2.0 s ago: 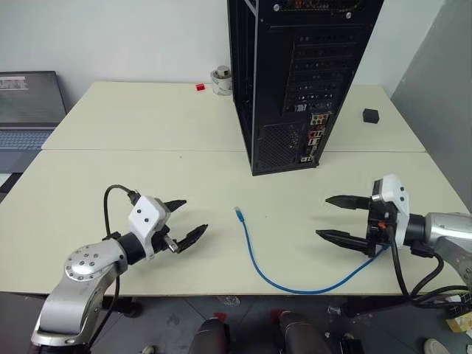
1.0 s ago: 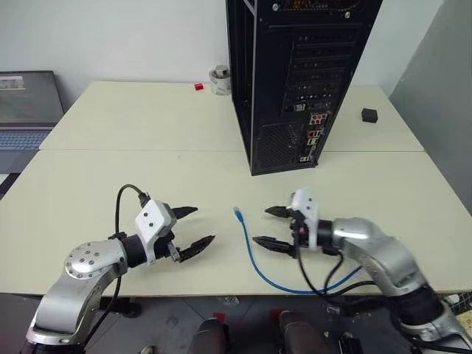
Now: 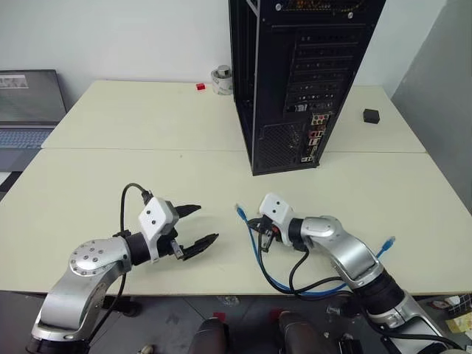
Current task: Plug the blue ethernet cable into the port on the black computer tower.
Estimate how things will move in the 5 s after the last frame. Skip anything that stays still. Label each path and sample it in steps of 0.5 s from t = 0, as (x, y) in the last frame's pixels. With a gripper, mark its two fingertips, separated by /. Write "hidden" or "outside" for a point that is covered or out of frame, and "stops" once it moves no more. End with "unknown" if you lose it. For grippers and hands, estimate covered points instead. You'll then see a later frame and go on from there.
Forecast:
blue ethernet cable: (312, 264) (310, 264) (310, 264) (310, 264) (322, 260) (336, 261) (339, 264) (339, 264) (339, 264) (340, 262) (342, 259)
left gripper: (201, 206)/(219, 235) (202, 203)/(221, 228) (201, 202)/(219, 227) (201, 204)/(218, 229) (210, 205)/(228, 232) (237, 216)/(246, 249) (247, 218)/(252, 250) (251, 225)/(252, 241) (252, 229)/(252, 237) stops
right gripper: (247, 221)/(246, 224) (246, 204)/(241, 212) (247, 207)/(234, 224) (242, 213)/(233, 223) (249, 206)/(245, 213) (258, 218)/(256, 225) (256, 227)/(255, 234) (254, 229)/(253, 235) (254, 229)/(253, 235) (256, 222)/(256, 241) (262, 212)/(257, 238)

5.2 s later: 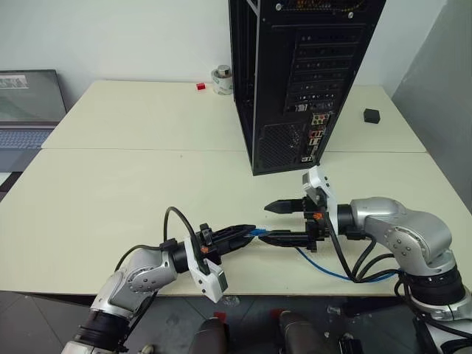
blue ethernet cable: (343, 257) (343, 256) (343, 254) (343, 253) (357, 243) (372, 232) (377, 226) (376, 220) (373, 218) stops
left gripper: (256, 226)/(254, 237) (254, 224)/(252, 235) (253, 222)/(251, 233) (252, 221)/(250, 232) (248, 200)/(257, 215) (244, 179)/(264, 199) (252, 164)/(279, 182) (264, 160)/(293, 178) (266, 163)/(295, 181) (264, 163)/(292, 182) (262, 164)/(291, 182)
right gripper: (264, 208)/(258, 237) (261, 214)/(255, 236) (259, 219)/(255, 233) (258, 223)/(254, 230) (284, 197)/(281, 203) (310, 172)/(307, 177) (322, 151)/(318, 155) (323, 138)/(320, 143) (320, 138)/(316, 142) stops

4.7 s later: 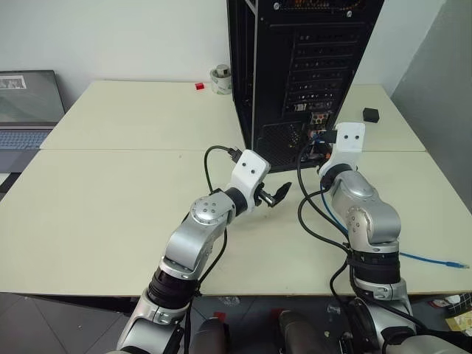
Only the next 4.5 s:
blue ethernet cable: (372, 218) (372, 218) (371, 218) (371, 218) (369, 216) (368, 215) (364, 212) (360, 210) stops
right gripper: (318, 136)/(314, 141) (319, 138)/(315, 142) (319, 138)/(315, 142) (317, 137)/(313, 142) (316, 136)/(313, 141) (315, 135)/(312, 140) (312, 135)/(309, 139) (309, 133)/(305, 138) (308, 131)/(304, 135) (313, 131)/(301, 133)

